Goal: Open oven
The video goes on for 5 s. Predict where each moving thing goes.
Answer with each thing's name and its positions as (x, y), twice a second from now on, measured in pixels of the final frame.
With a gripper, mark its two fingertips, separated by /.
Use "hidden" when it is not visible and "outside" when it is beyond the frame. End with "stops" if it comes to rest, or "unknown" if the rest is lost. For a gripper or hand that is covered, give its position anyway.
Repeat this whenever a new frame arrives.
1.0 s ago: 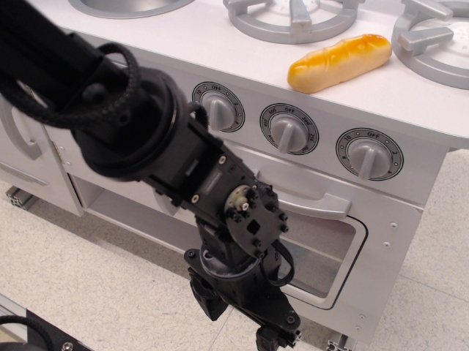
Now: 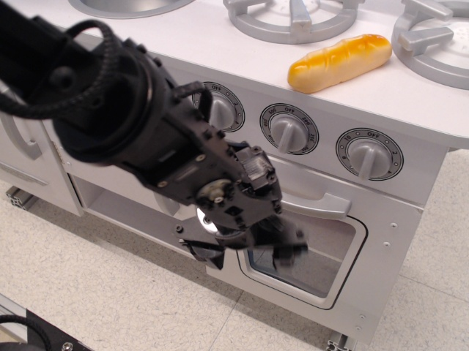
white oven door with window: (302, 247) (302, 247) (302, 247) (302, 247) (302, 247) (294, 263) (287, 281) (287, 284) (287, 285) (293, 299) (333, 333)
black robot gripper: (219, 268)/(282, 271) (233, 256)/(284, 227) (245, 238)/(284, 193) (249, 232)/(283, 187) (248, 233)/(279, 189) (233, 246)/(276, 208) (211, 253)/(272, 229) (208, 220)/(269, 202) (198, 203)/(256, 189) (208, 248)/(271, 233) (247, 313)/(311, 295)

